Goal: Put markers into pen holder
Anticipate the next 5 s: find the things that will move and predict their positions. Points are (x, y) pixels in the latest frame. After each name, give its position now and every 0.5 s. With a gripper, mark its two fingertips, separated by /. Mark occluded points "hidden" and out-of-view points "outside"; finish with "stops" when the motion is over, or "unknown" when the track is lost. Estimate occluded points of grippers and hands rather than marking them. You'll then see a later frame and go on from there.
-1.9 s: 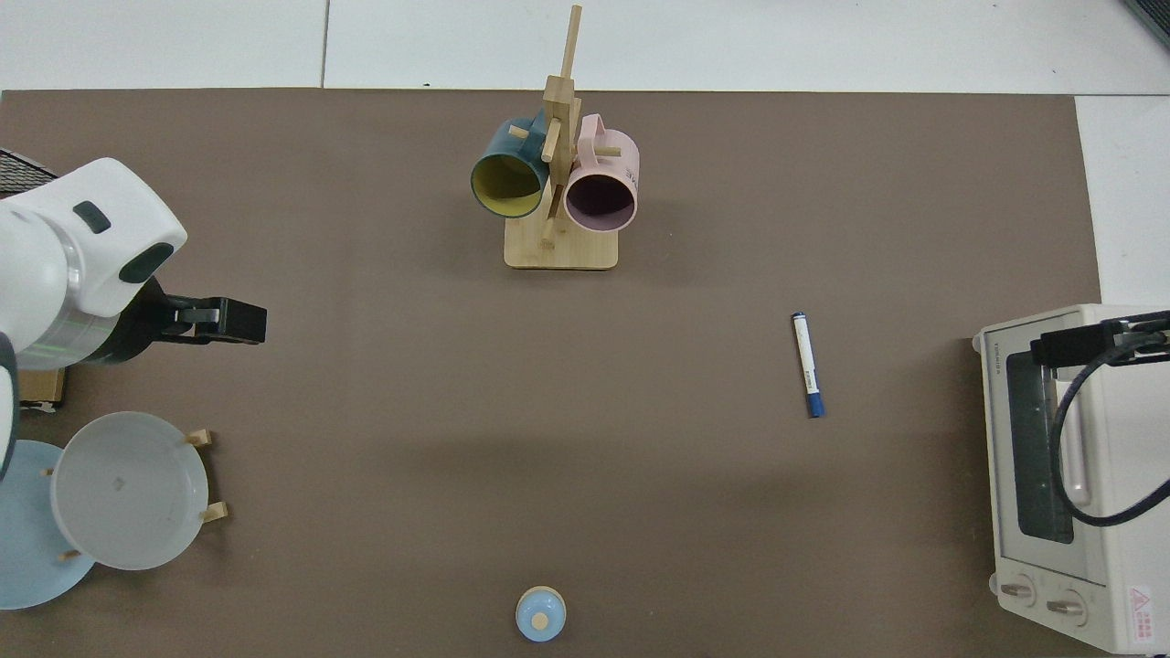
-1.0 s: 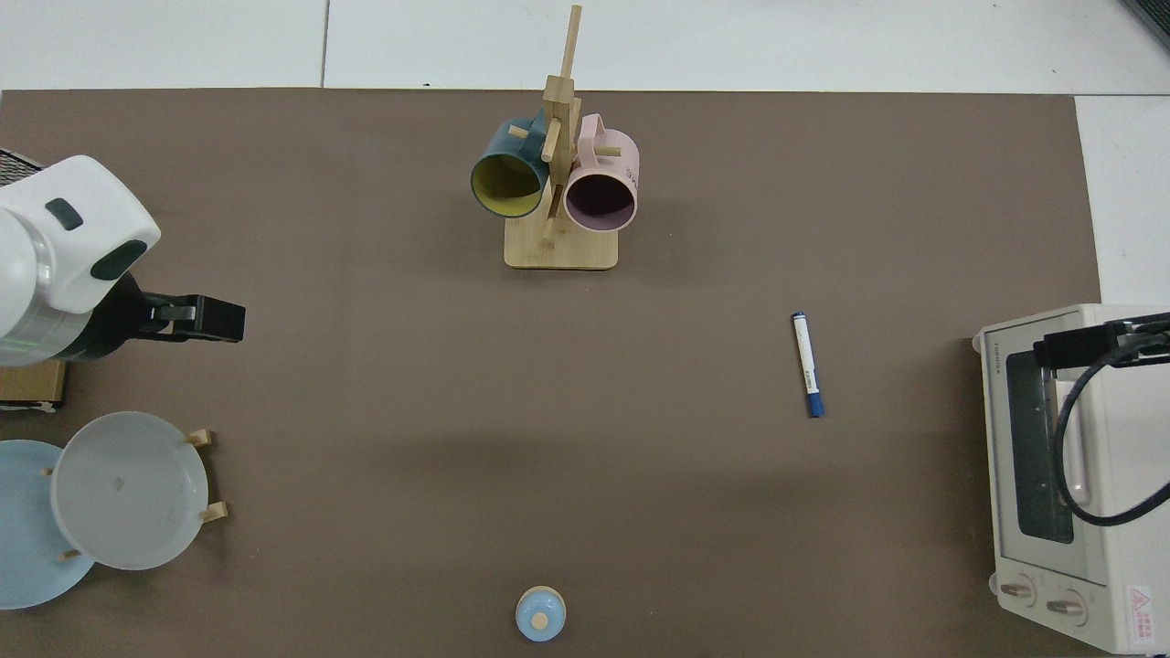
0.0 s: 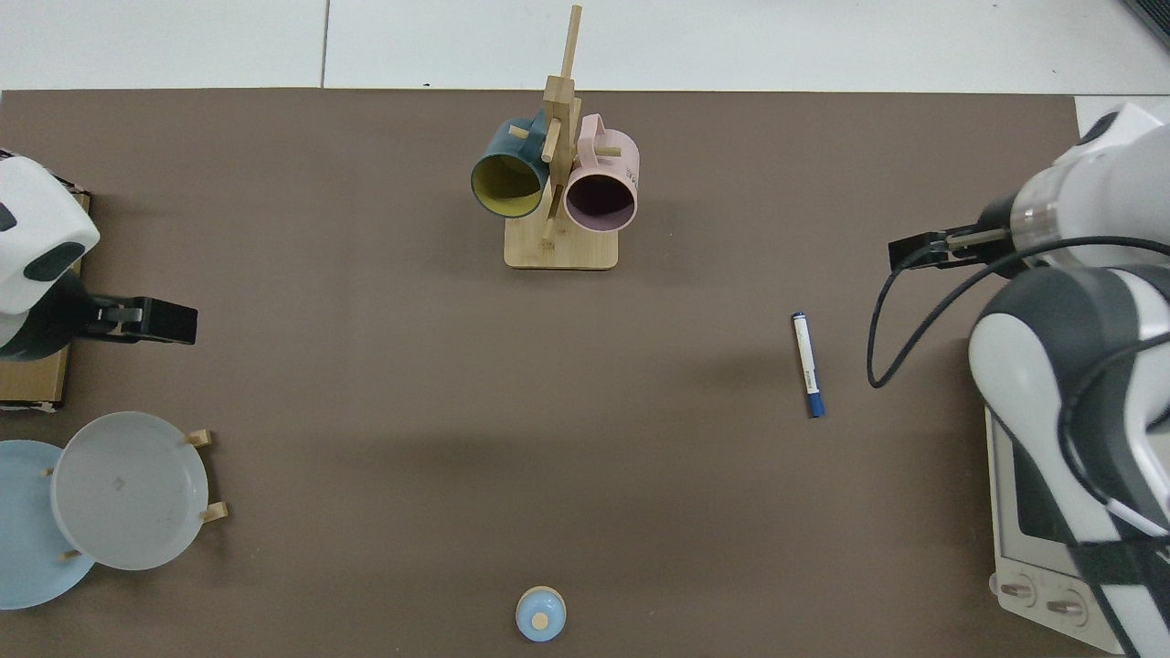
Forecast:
white marker with blue cap: (806, 366) (806, 366) hidden (806, 366) (784, 361) (749, 322) (690, 285) (578, 311) (506, 348) stops
robot's left gripper: (189, 334)/(88, 330) (198, 336)/(99, 333) (200, 338)/(101, 334) (201, 338)/(102, 334) (207, 341)/(111, 331) (198, 357)/(119, 309) (279, 387)/(234, 306) (367, 389)/(339, 304) (426, 378)/(399, 288) (454, 375)/(437, 312) (457, 363)/(451, 341)
robot's right gripper: (976, 250)/(892, 260) (857, 279)/(791, 281) (838, 330)/(776, 331) (824, 339)/(791, 339) (799, 339)/(788, 337) (771, 307)/(764, 297) (724, 283)/(721, 269) (624, 312)/(624, 296) (537, 364)/(538, 348) stops

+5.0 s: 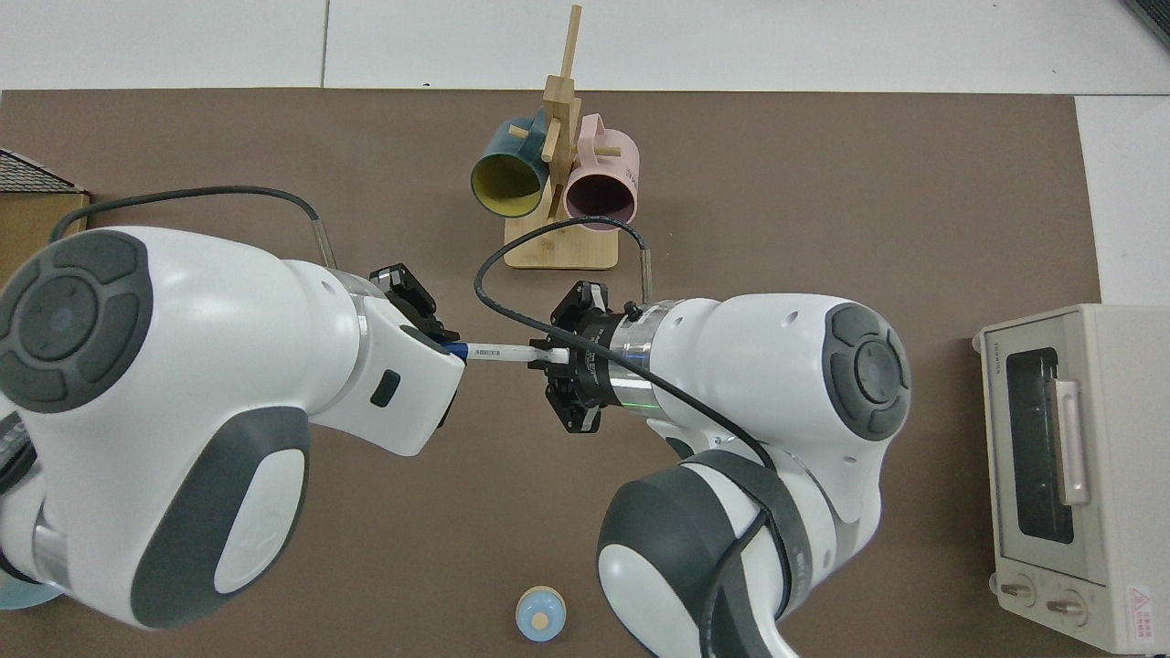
white marker with blue cap: (505, 353) (482, 336) (361, 325) (120, 300) (4, 287) hidden hidden hidden hidden hidden hidden
robot's left gripper: (457, 363)/(451, 341) (443, 354)/(437, 336) (308, 345)/(302, 328) (53, 323)/(46, 305) outside outside outside outside outside outside outside
robot's right gripper: (536, 365)/(537, 349) (575, 389)/(571, 321) (796, 359)/(753, 282) (1023, 323)/(939, 295) (1093, 330)/(994, 321) (1100, 321)/(1000, 313) stops

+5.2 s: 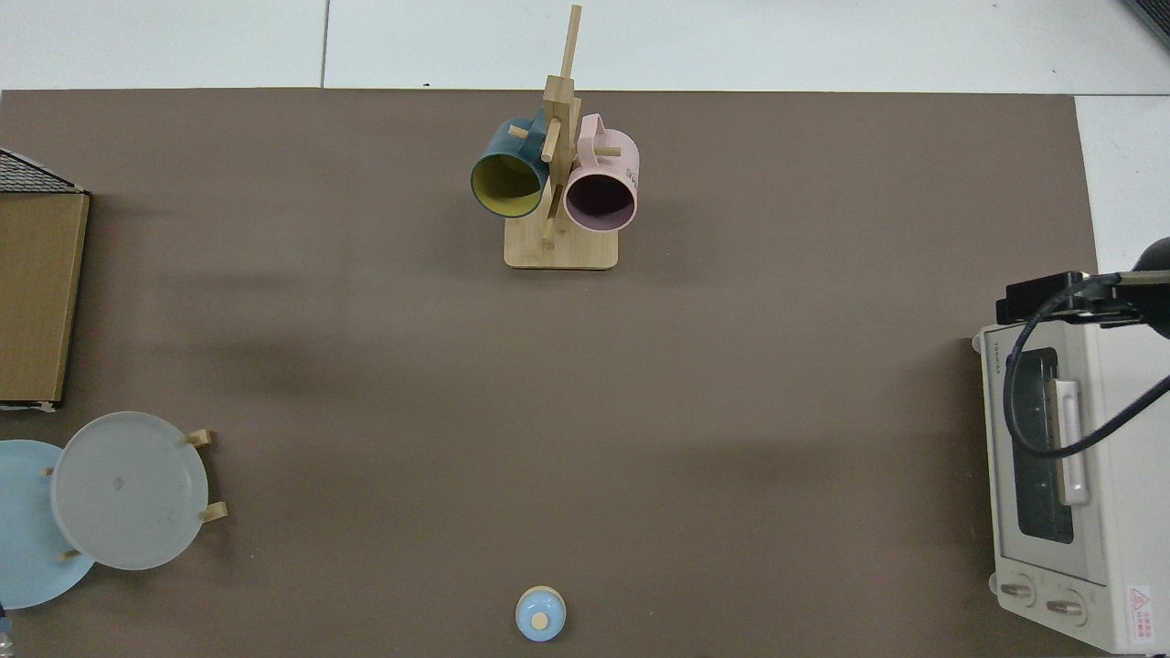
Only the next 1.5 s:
robot's left gripper: outside (124, 278)/(58, 223) (200, 309)/(115, 284) (171, 346)/(70, 339)

